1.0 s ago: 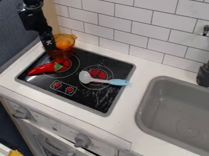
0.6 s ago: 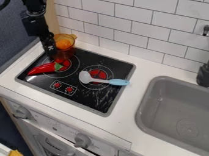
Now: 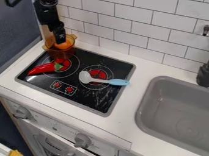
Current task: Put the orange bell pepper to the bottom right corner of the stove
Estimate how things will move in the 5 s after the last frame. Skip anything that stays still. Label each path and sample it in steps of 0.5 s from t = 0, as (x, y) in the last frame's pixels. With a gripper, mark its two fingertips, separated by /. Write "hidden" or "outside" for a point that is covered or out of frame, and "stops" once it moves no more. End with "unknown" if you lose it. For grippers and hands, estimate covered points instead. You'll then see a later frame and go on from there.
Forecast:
orange toy bell pepper: (63, 45) (63, 45) (63, 45) (65, 44) (66, 39) (65, 28) (73, 42) (83, 63) (90, 87) (94, 97) (95, 95)
black robot gripper: (61, 43)/(58, 37) (64, 51)/(61, 44) (66, 55)/(63, 47) (68, 54)/(65, 47) (67, 48)/(64, 43) (65, 36)/(62, 33) (71, 50)/(68, 47) (80, 73)/(76, 69) (88, 98)/(84, 94) (92, 109)/(88, 104) (94, 110)/(88, 102)

